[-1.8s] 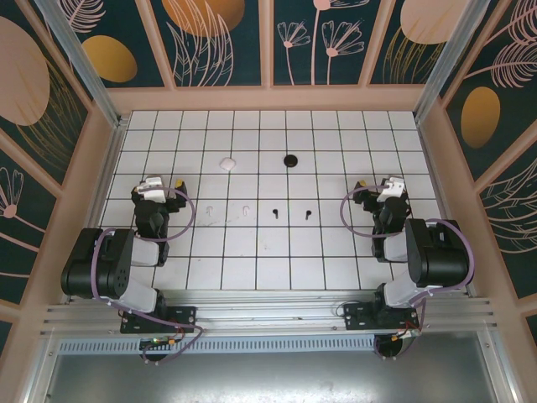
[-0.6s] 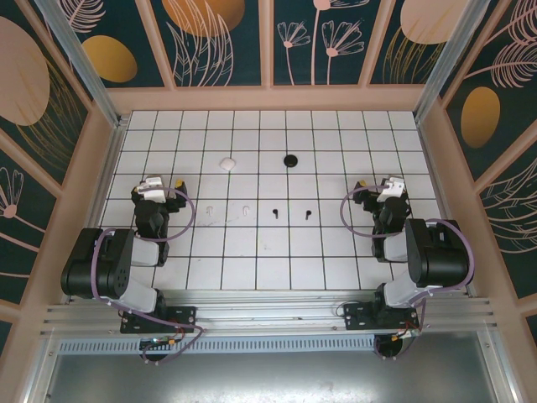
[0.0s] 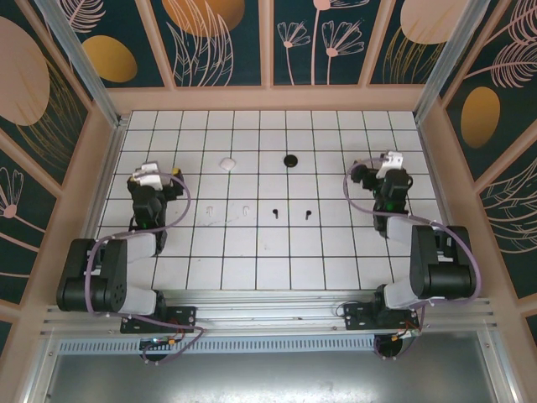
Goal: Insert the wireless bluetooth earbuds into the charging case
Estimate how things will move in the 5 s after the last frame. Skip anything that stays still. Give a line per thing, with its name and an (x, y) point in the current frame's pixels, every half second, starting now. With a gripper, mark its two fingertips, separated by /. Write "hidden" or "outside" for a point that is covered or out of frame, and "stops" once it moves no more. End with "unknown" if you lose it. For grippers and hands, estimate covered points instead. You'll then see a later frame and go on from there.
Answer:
robot's left gripper: (142, 174)/(173, 170) (154, 151)/(179, 148) (211, 171)/(229, 170) (217, 178)/(231, 177) (222, 180)/(233, 180) (229, 178)/(239, 179) (257, 161)/(268, 169) (264, 158)/(272, 164) (269, 153)/(275, 157) (272, 151)/(274, 153) (273, 143)/(274, 144)
robot's right gripper: (360, 162)/(389, 166) (303, 137)/(328, 143) (276, 156)/(300, 158) (281, 161)/(303, 163) (286, 161)/(300, 162) (288, 166)/(300, 169) (273, 141)/(283, 147) (269, 143)/(279, 150) (266, 147)/(275, 154) (264, 143)/(277, 153) (305, 120)/(316, 126)

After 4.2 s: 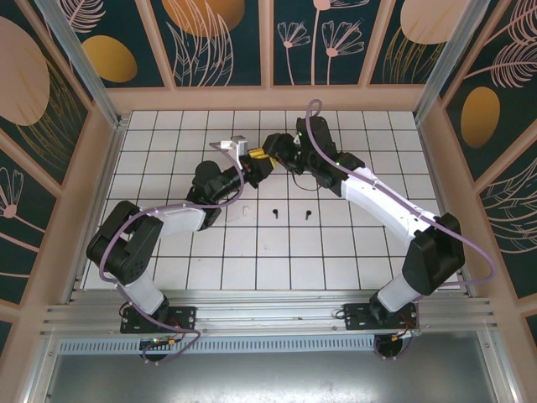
black round charging case: hidden hidden (274, 136) (271, 136) (271, 136) (273, 136) (273, 154) (274, 169) stops
robot's left gripper: (271, 152)/(275, 155) (272, 151)/(274, 152) (274, 143)/(274, 144) (272, 142)/(272, 143) (273, 144)/(272, 145) (264, 135)/(274, 143) (260, 153)/(270, 172) (272, 165)/(275, 174) (272, 162)/(275, 173) (271, 166)/(274, 176) (272, 168)/(274, 174)
robot's right gripper: (265, 146)/(275, 153) (271, 137)/(286, 148) (298, 130)/(305, 133) (280, 135)/(285, 136) (277, 137)/(278, 137) (278, 135)/(280, 134) (278, 162)/(280, 160) stops

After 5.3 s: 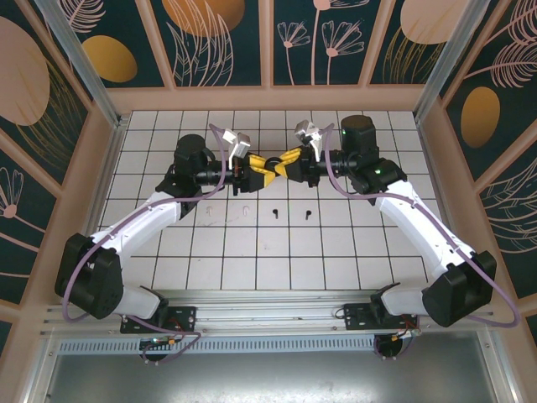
black round charging case: (274, 166) (270, 166) (267, 167) (263, 165) (258, 167) (252, 173) (246, 179) (242, 183) stops
robot's left gripper: (272, 167)/(274, 174) (270, 170)/(271, 174) (266, 171)/(267, 174) (260, 170)/(262, 173) (256, 168)/(258, 171) (248, 181)/(250, 184) (241, 187)/(243, 190) stops
robot's right gripper: (278, 166)/(279, 163) (275, 166)/(277, 161) (275, 154)/(281, 149) (278, 151)/(285, 148) (303, 164)/(311, 166) (277, 196)/(285, 198) (264, 195)/(272, 195) (264, 202)/(271, 202) (270, 206)/(277, 205) (270, 209)/(278, 209) (270, 212)/(277, 212)

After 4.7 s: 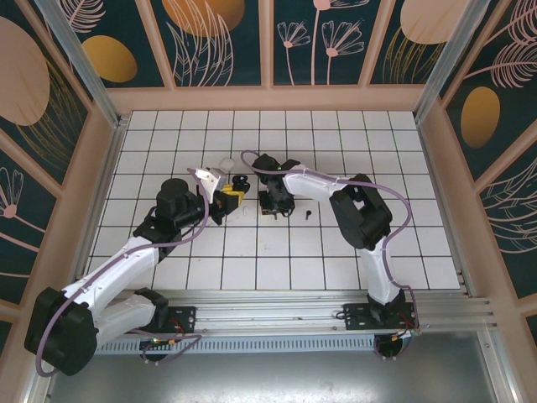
black round charging case: (240, 185) (241, 185) (243, 186) (248, 184) (255, 182) (260, 180) (263, 179) (263, 179) (262, 178) stops
black earbud 1: (275, 213) (278, 208) (281, 203) hidden hidden (266, 170) hidden hidden hidden hidden hidden
robot's left gripper: (238, 190)/(241, 193) (238, 190)/(241, 193) (240, 191)/(242, 193) (247, 189)/(250, 191) (252, 189)/(254, 191) (258, 185)/(260, 187) (264, 184)/(265, 187) stops
robot's right gripper: (269, 212)/(277, 211) (272, 212)/(276, 212) (278, 204)/(281, 204) (283, 181)/(285, 181) (280, 163)/(282, 163) (274, 154)/(275, 154) (262, 165)/(264, 164) (264, 167)/(265, 166) (263, 168)/(264, 167) stops

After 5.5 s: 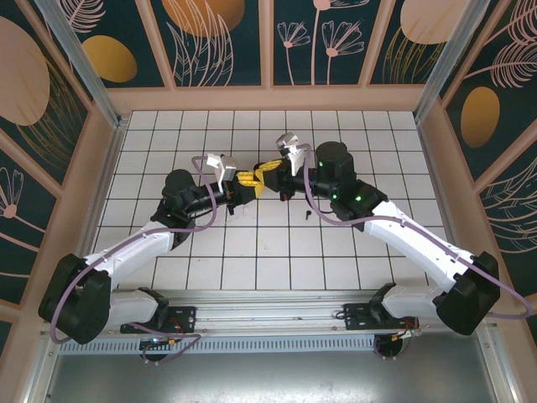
black earbud 1: hidden hidden hidden hidden (256, 164) (256, 167) (255, 172) (255, 175) stops
robot's right gripper: (260, 171)/(261, 170) (257, 170)/(261, 166) (255, 171)/(262, 164) (254, 163)/(263, 157) (262, 157)/(271, 152) (317, 177)/(324, 181) (317, 216)/(322, 220) (310, 212)/(316, 216) (306, 207)/(313, 211) (302, 207)/(311, 210) (305, 210)/(314, 213)

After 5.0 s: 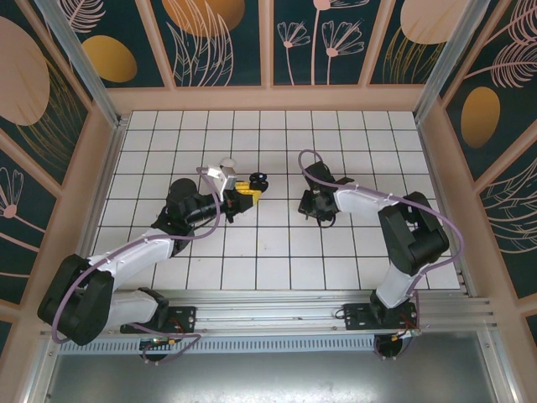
black round charging case: (258, 183) (258, 183) (258, 183) (259, 184) (267, 182) (274, 180) (278, 179) (282, 179) (283, 178) (279, 175) (276, 174)
black earbud 1: (254, 177) (254, 177) (254, 177) (255, 178) (263, 176) (270, 174) (274, 173) (277, 173) (279, 172) (275, 169) (272, 168)
black earbud 2: (308, 214) (308, 214) (307, 214) (307, 201) hidden hidden hidden (305, 170) (296, 169) (286, 169) (281, 170)
robot's left gripper: (257, 189)/(258, 191) (256, 189)/(258, 191) (256, 189)/(258, 192) (258, 190)/(259, 192) (267, 190)/(269, 192) (272, 186)/(274, 188) (279, 188)/(281, 190) (280, 185)/(282, 187) (281, 184)/(282, 187) (279, 181)/(280, 184) (275, 179)/(277, 182)
robot's right gripper: (305, 210)/(314, 213) (305, 211)/(312, 213) (307, 211)/(310, 212) (307, 199)/(310, 200) (310, 183)/(313, 185) (312, 173)/(315, 174) (310, 174)/(313, 174) (307, 164)/(310, 164) (298, 159)/(300, 160) (286, 158)/(287, 158) (285, 164)/(286, 164)

